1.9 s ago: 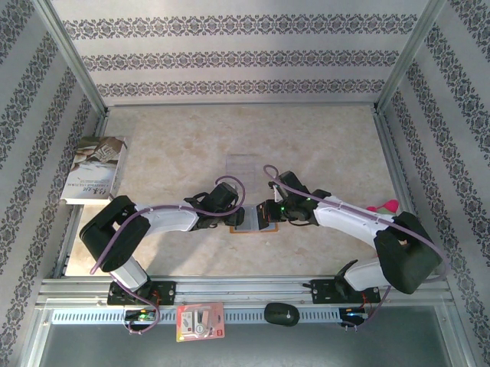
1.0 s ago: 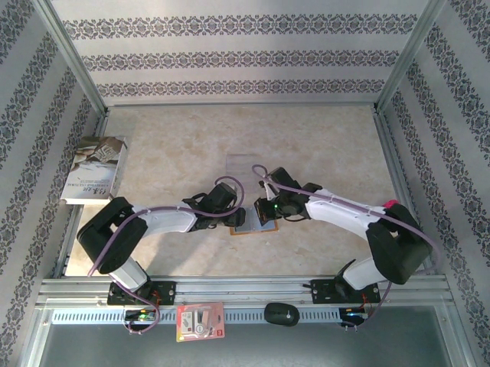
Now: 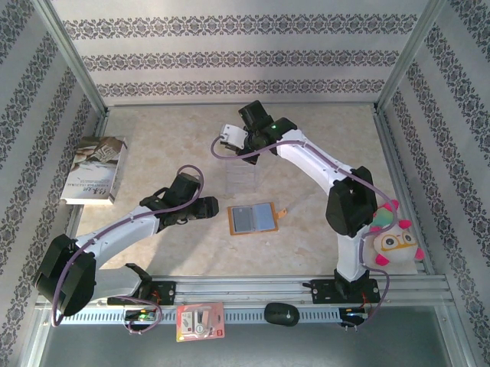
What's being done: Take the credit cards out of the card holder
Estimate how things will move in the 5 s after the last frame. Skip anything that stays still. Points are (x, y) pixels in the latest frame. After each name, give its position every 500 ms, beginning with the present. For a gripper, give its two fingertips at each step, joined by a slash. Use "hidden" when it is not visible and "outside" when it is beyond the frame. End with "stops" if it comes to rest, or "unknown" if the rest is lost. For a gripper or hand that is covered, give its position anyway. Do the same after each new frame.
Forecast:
robot's left gripper: (199, 206)/(216, 204) (197, 207)/(214, 204) (197, 208)/(214, 205) (197, 209)/(213, 207) (197, 210)/(213, 207) (196, 211)/(213, 208) (194, 210)/(211, 207) (194, 215)/(211, 212) (196, 216)/(212, 213) (205, 219)/(221, 217) (206, 219)/(223, 218)
robot's right gripper: (238, 148)/(238, 148) (241, 153)/(241, 153) (241, 153)/(241, 153) (241, 154)/(241, 153) (239, 157)/(241, 149) (234, 149)/(238, 138) (231, 157)/(242, 150) (235, 225)/(244, 217) (234, 227)/(241, 221) (238, 220)/(238, 220) (237, 219)/(237, 219)

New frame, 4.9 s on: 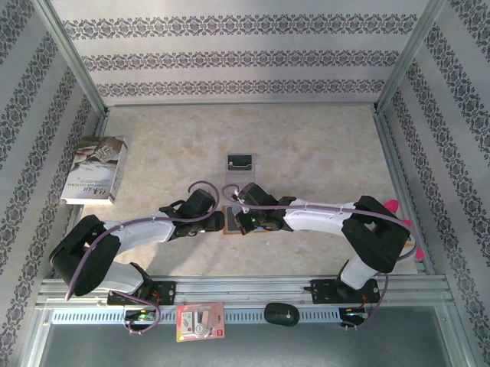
robot's left gripper: (206, 219)/(223, 218) (223, 212)/(235, 212) (227, 215)/(233, 215) (233, 215)/(236, 215) (232, 216)/(238, 217) stops
robot's right gripper: (237, 219)/(237, 219) (238, 218)/(238, 218) (237, 218)/(237, 218) (240, 217)/(240, 217) (263, 210)/(272, 209) (246, 200)/(251, 200) (237, 213)/(242, 212) (257, 220)/(262, 220) (273, 212)/(279, 212) (245, 212)/(248, 212) (247, 216)/(250, 216)

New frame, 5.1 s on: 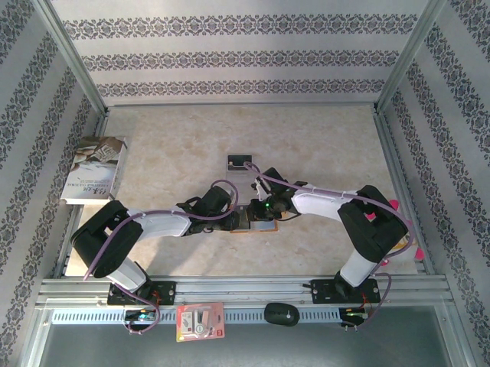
robot's right gripper: (247, 215)/(251, 215) (246, 215)/(250, 215) (246, 214)/(248, 214) (247, 214)/(247, 214) (251, 213)/(256, 213) (251, 212)/(261, 208) (247, 217)/(257, 212) (248, 216)/(258, 211) (257, 212)/(268, 206) (247, 212)/(253, 211) (249, 214)/(254, 214)

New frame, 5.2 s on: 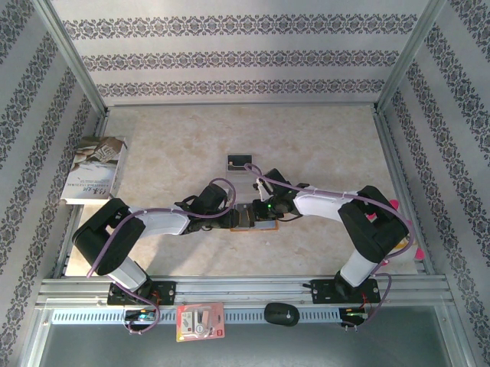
orange card holder: (254, 217) (254, 216) (254, 216) (254, 216) (254, 216) (254, 216) (251, 217) (243, 217) stops
black credit card: (246, 216) (247, 215) (254, 214) (261, 213) (258, 213) (258, 212) (259, 194) (251, 161) (240, 141) (241, 148) (241, 155)
robot's left gripper: (231, 218)/(238, 218) (232, 218)/(238, 218) (231, 218)/(238, 218) (231, 218)/(238, 218) (231, 218)/(239, 218) (231, 218)/(239, 218) (228, 217)/(240, 217) (209, 212)/(225, 211) (202, 216)/(218, 214) (200, 217)/(217, 215) (199, 219)/(215, 217)
robot's right gripper: (249, 214)/(254, 214) (250, 214)/(250, 214) (258, 212)/(258, 212) (265, 211)/(265, 211) (258, 211)/(258, 211) (254, 212)/(256, 212) (261, 203)/(261, 203) (251, 151)/(251, 151) (241, 140)/(241, 140) (244, 150)/(244, 150) (244, 153)/(244, 153)

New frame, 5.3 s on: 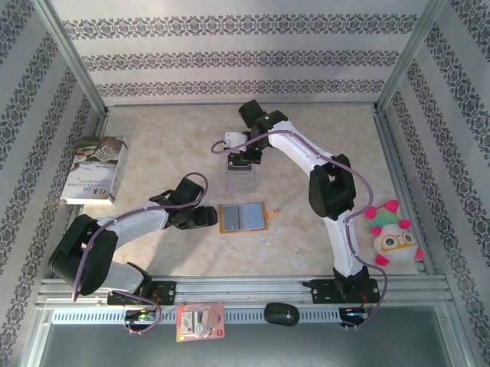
robot's left gripper: (199, 219)/(215, 217) (199, 219)/(215, 217) (201, 216)/(217, 213) (197, 217)/(213, 214) (191, 219)/(206, 215) (189, 221)/(205, 217) (192, 222)/(207, 218) (196, 222)/(211, 218) (197, 221)/(212, 217) (200, 216)/(215, 213) (203, 217)/(218, 214)
robot's right gripper: (243, 154)/(243, 154) (238, 151)/(240, 142) (226, 142)/(233, 133) (233, 195)/(242, 189) (227, 225)/(235, 216) (224, 224)/(230, 217) (226, 219)/(226, 219) (236, 211)/(236, 211) (223, 220)/(234, 211) (226, 222)/(234, 215) (228, 220)/(232, 216)

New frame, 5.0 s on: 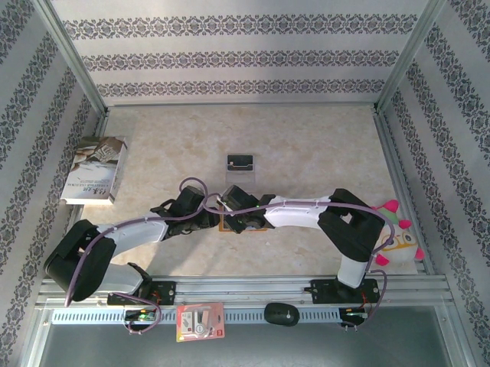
robot's left gripper: (203, 217)/(218, 214) (203, 217)/(219, 215) (203, 217)/(219, 215) (204, 218)/(220, 216) (206, 216)/(221, 216) (220, 214)/(229, 214) (228, 215)/(228, 215) (229, 220)/(229, 220) stops
robot's right gripper: (228, 220)/(232, 216) (231, 219)/(235, 216) (228, 217)/(231, 216) (232, 216)/(232, 216) (231, 217)/(232, 217) (232, 216)/(232, 216) (231, 215)/(231, 215) (232, 215)/(232, 215) (249, 209)/(259, 207) (235, 208)/(240, 207) (245, 225)/(248, 225)

